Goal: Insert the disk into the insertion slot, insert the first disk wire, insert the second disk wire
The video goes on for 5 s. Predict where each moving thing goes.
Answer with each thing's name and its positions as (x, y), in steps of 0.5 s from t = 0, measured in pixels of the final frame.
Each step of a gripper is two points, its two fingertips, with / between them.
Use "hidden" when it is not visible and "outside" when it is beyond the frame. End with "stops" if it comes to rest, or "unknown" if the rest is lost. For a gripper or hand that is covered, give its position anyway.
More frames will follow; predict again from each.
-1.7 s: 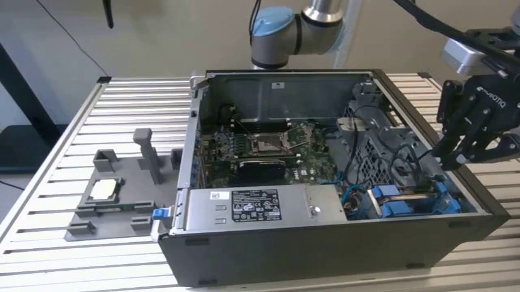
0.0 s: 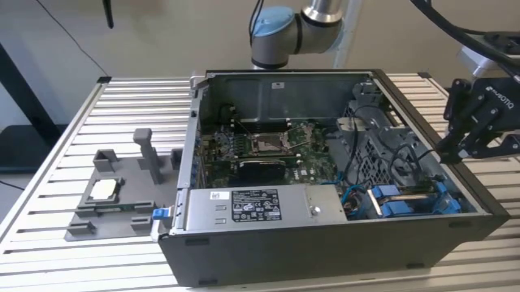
black disk cable: (409, 159) (407, 158) (406, 158) (404, 158) (402, 156) (399, 154) (397, 155) (396, 156) (395, 159) stops
gripper: (444, 150)/(452, 163) (446, 155)/(448, 159) (446, 155)/(448, 158) (439, 153)/(442, 157) (432, 150)/(434, 153) (426, 145)/(428, 149) (418, 145)/(420, 149) (418, 153)/(421, 156) (414, 158)/(417, 161) (411, 160)/(413, 163) (411, 161)/(413, 164)

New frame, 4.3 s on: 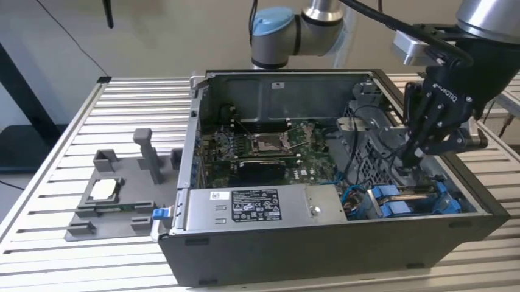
gripper: (411, 159)/(414, 162) (410, 161)/(412, 164) (415, 161)/(417, 164) (415, 163)/(418, 167) (415, 167)/(417, 170) (415, 171)/(417, 174) (414, 174)/(417, 178) (415, 176)/(417, 180) stops

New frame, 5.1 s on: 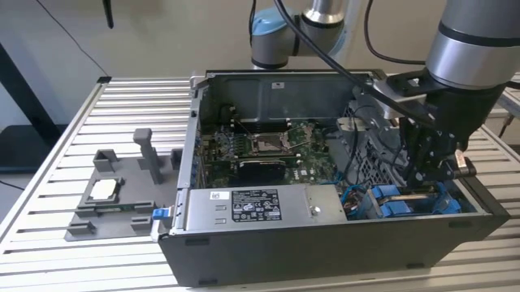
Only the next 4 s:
gripper: (414, 180)/(417, 183) (414, 181)/(416, 184) (412, 183)/(414, 186) (411, 180)/(416, 187) (416, 172)/(421, 179) (420, 166)/(425, 173) (422, 164)/(427, 171) (427, 159)/(432, 166) (430, 159)/(432, 161)

